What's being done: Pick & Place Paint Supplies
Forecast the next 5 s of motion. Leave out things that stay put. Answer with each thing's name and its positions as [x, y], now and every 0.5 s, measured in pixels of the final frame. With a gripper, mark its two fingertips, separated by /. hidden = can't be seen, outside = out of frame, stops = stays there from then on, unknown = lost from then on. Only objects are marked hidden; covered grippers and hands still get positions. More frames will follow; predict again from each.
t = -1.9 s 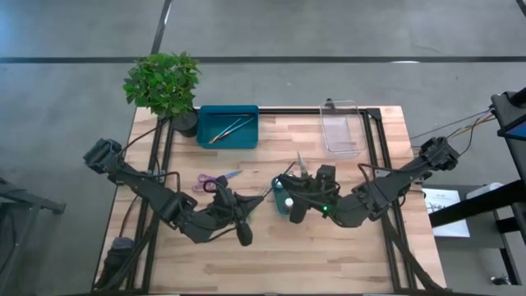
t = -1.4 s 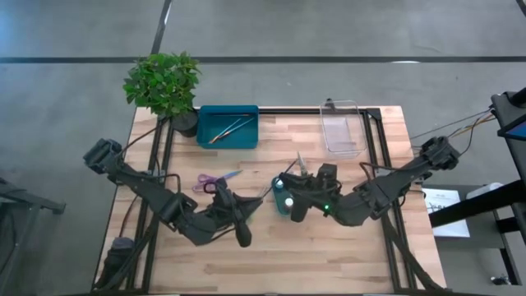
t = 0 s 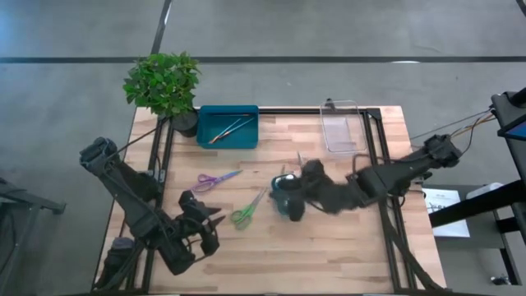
black paintbrush: [278, 186] [259, 154] [242, 129] [231, 134] [227, 137] [227, 139] stops
robot's right gripper: [279, 183]/[279, 183] [254, 145]/[254, 145] [240, 121]/[240, 121] [236, 116]/[236, 116] [236, 117]/[236, 117] [233, 117]/[237, 111] [241, 108]/[247, 100] [280, 152]/[281, 152] [310, 190]/[310, 190] [311, 204]/[311, 204] [306, 206]/[306, 206]

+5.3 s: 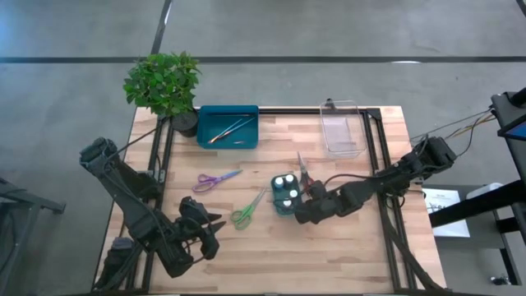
robot's right gripper: [303, 208]/[303, 208] [300, 209]/[300, 209] [312, 209]/[312, 209] [322, 198]/[322, 198] [318, 190]/[318, 190] [315, 187]/[322, 187] [311, 190]/[318, 189] [311, 190]/[317, 189] [312, 188]/[319, 187] stops

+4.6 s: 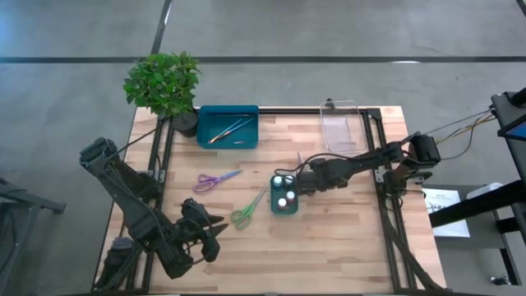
red and black scissors: [305, 176] [305, 176] [305, 176] [305, 176] [305, 176] [304, 176] [302, 174] [304, 163] [316, 148] [331, 131] [342, 117]
robot's right gripper: [312, 186]/[319, 185] [312, 185]/[319, 184] [311, 185]/[317, 184] [311, 186]/[317, 186] [311, 187]/[318, 186] [312, 186]/[313, 186] [309, 183]/[310, 183] [313, 176]/[314, 176] [315, 163]/[315, 163] [327, 145]/[328, 145] [344, 135]/[345, 136]

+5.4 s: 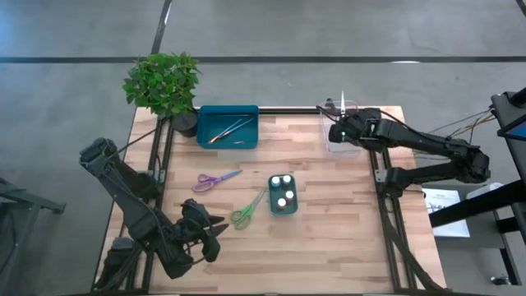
red and black scissors: [343, 116] [341, 120] [341, 121] [340, 123] [340, 125] [339, 131] [339, 133] stops
robot's left gripper: [225, 219]/[229, 225] [225, 219]/[229, 225] [225, 219]/[229, 225] [225, 219]/[229, 225] [225, 219]/[229, 225] [226, 221]/[230, 227] [226, 221]/[230, 227] [226, 221]/[230, 227] [225, 225]/[228, 232] [193, 214]/[198, 220] [209, 191]/[214, 196]
robot's right gripper: [348, 132]/[349, 132] [347, 134]/[348, 134] [349, 134]/[350, 134] [353, 135]/[353, 135] [354, 134]/[355, 134] [353, 137]/[353, 137] [352, 136]/[357, 134] [348, 131]/[358, 129] [329, 130]/[337, 128] [321, 146]/[327, 144] [319, 146]/[325, 145]

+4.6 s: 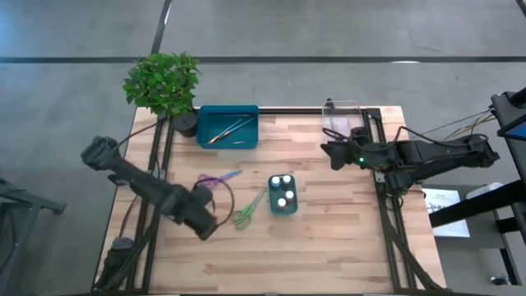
purple scissors: [215, 181] [215, 181] [215, 181] [215, 181] [215, 181] [214, 181] [214, 181] [216, 182] [229, 184] [251, 180] [261, 163]
robot's left gripper: [195, 212]/[200, 217] [207, 191]/[213, 195] [206, 195]/[211, 199] [209, 185]/[214, 189] [205, 188]/[209, 192] [208, 189]/[212, 192] [207, 190]/[210, 192] [210, 190]/[210, 190] [223, 196]/[223, 197] [247, 195]/[247, 196] [258, 179]/[259, 180]
robot's right gripper: [321, 146]/[327, 144] [319, 147]/[325, 145] [319, 147]/[324, 146] [319, 146]/[324, 145] [318, 146]/[323, 146] [318, 146]/[323, 146] [318, 146]/[323, 146] [318, 146]/[323, 146] [318, 150]/[323, 149] [318, 147]/[321, 145] [304, 150]/[309, 149]

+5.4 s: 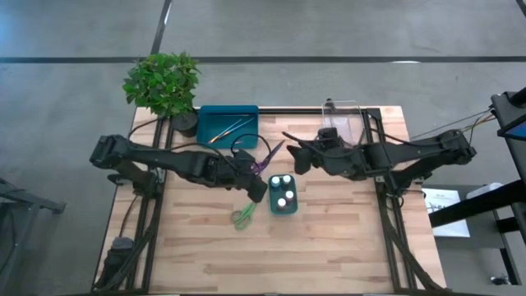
purple scissors: [263, 163] [264, 162] [264, 162] [264, 162] [265, 162] [270, 161] [290, 152] [311, 143] [331, 136] [347, 128] [362, 126]
robot's left gripper: [259, 178]/[260, 178] [260, 176]/[261, 176] [261, 176]/[261, 176] [261, 176]/[261, 176] [262, 176]/[262, 177] [262, 176]/[263, 178] [259, 185]/[263, 190] [243, 208]/[247, 214] [237, 218]/[241, 225] [231, 236]/[236, 242] [231, 239]/[236, 243]
robot's right gripper: [288, 146]/[298, 143] [273, 150]/[287, 146] [274, 148]/[286, 145] [276, 147]/[282, 146] [275, 143]/[277, 142] [275, 143]/[275, 143] [279, 141]/[279, 141] [312, 124]/[312, 123] [338, 126]/[338, 126] [357, 113]/[357, 113] [363, 110]/[363, 110]

